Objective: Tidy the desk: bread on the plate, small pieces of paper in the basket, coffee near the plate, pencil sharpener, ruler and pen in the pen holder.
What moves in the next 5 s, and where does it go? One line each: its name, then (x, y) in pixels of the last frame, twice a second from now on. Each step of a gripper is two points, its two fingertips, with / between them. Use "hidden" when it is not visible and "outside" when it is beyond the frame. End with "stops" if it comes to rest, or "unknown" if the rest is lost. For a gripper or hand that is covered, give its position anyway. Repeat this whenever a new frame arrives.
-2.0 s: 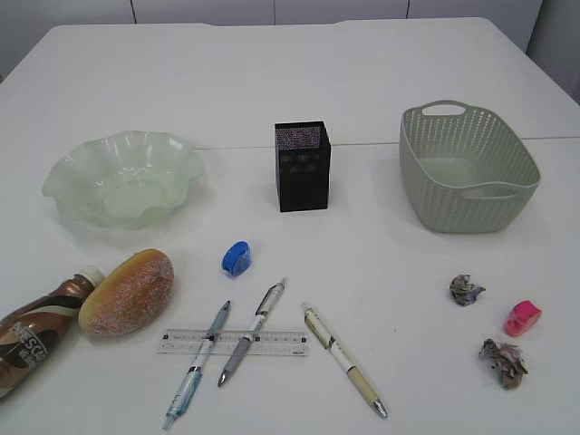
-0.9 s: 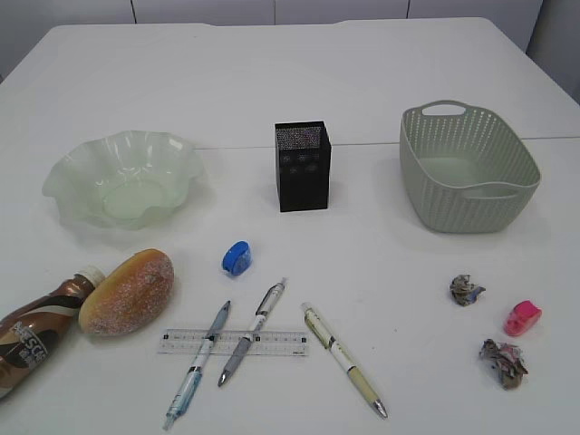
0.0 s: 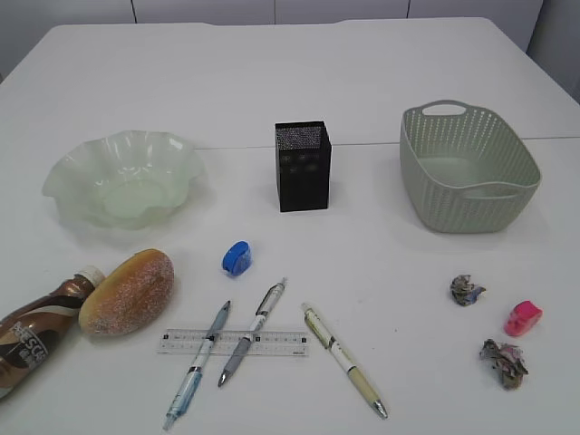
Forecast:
sugared bread roll: (127, 293) (127, 293) (127, 293) (127, 293) (127, 293) (127, 293) (127, 293) (127, 293) (127, 294) (125, 296) (140, 258)
robot's left gripper: outside outside outside (54, 166)/(101, 178) (86, 223)/(128, 237) (94, 259)/(135, 275) (104, 267)/(145, 283) (119, 269)/(158, 284) (122, 283)/(161, 298) (132, 289)/(148, 295) (145, 254)/(159, 259)

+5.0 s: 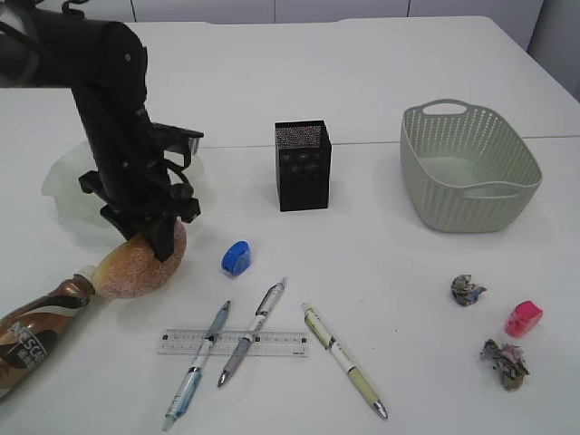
sugared bread roll: (140, 258) (146, 198) (123, 165) (97, 141) (113, 154) (122, 165) (125, 178) stops
robot's left gripper: (145, 254)/(159, 259) (156, 195)/(171, 199) (130, 128)/(145, 134) (96, 122)/(112, 126) (109, 145)/(128, 147) (101, 146)/(142, 148) (90, 153)/(135, 154) (53, 110)/(103, 113) (67, 63)/(114, 60) outside outside
robot's right gripper: outside outside outside outside outside outside outside outside outside outside (556, 281)/outside

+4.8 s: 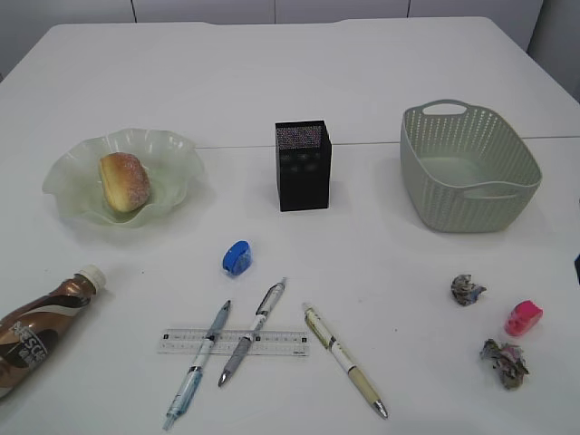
robot's right gripper: outside (540, 323)/outside (530, 308)/(573, 312) (509, 340)/(550, 337) (534, 343)/(575, 334) (503, 360)/(543, 352) (493, 347)/(532, 339) (493, 351)/(531, 342) (488, 359)/(525, 350) (485, 365)/(522, 356) (481, 362)/(518, 353)

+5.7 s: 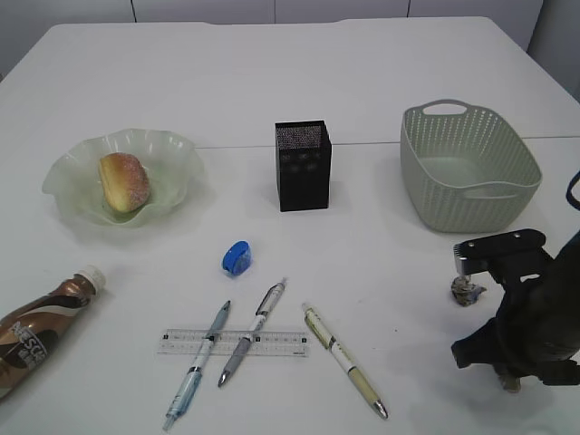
larger crumpled paper piece: (506, 367) (515, 369) (519, 334) (515, 241) (483, 128) (466, 101) (485, 140) (468, 152) (451, 163) (437, 172) (437, 172)
robot's right gripper: (499, 371)/(509, 368) (506, 370)/(508, 370) (516, 358)/(517, 358) (513, 253)/(514, 253) (488, 79)/(490, 78) (475, 91)/(477, 90) (484, 138)/(485, 138) (459, 135)/(491, 132) (452, 131)/(486, 126) (456, 75)/(492, 75) (498, 166)/(540, 166)

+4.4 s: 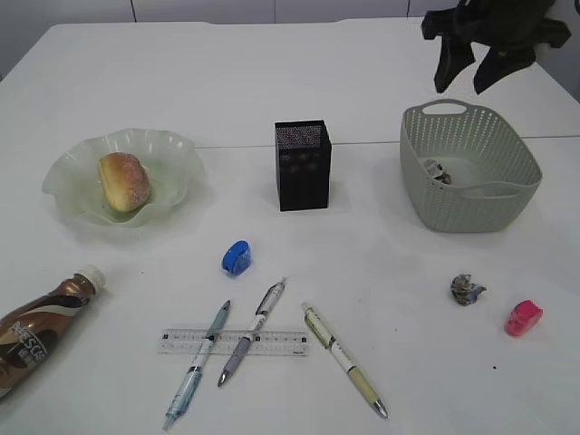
robot's right gripper: (442, 85)/(477, 85) (491, 138)/(533, 138) (489, 214)/(529, 214) (468, 243)/(505, 242) (458, 267)/(497, 266) (450, 282)/(489, 281) (447, 282)/(486, 281) (447, 295)/(486, 294) (452, 296)/(481, 295) (461, 301)/(473, 301) (468, 297)/(469, 297)

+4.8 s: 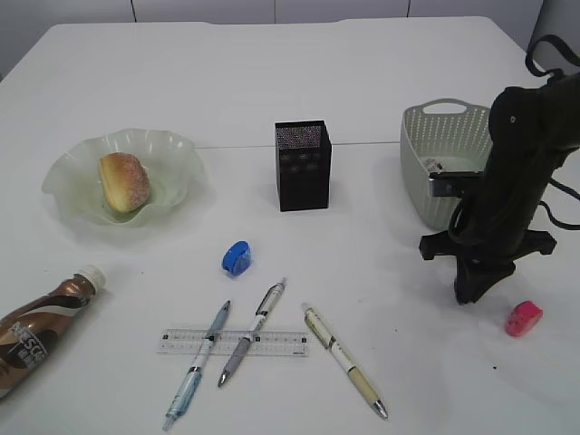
robot's left gripper: outside outside outside outside outside outside outside outside outside outside outside/(15, 291)
robot's right gripper: (466, 299)/(469, 299) (474, 288)/(476, 288) (469, 192)/(471, 192) (489, 103)/(490, 102) (478, 130)/(479, 129) (463, 119)/(488, 115) (461, 129)/(490, 125) (438, 87)/(468, 91) (523, 74)/(559, 78) outside outside

